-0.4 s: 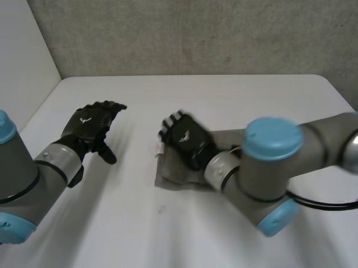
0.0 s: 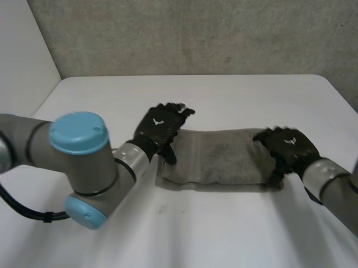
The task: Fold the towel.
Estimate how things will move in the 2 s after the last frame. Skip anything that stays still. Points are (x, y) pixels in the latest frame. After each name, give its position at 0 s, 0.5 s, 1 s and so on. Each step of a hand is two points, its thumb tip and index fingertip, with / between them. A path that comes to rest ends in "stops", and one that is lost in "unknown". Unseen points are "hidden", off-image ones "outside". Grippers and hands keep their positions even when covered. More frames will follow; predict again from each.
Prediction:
gray towel: (219, 159) (210, 160) (200, 160) (196, 160) (196, 160)
left robot hand: (173, 162)/(194, 112) (154, 166)/(173, 113) (150, 144)/(165, 88) (159, 153)/(171, 100) (169, 170)/(182, 121)
right robot hand: (270, 184)/(254, 139) (250, 145)/(241, 119) (221, 149)/(207, 106) (214, 155)/(199, 109) (219, 160)/(205, 117)

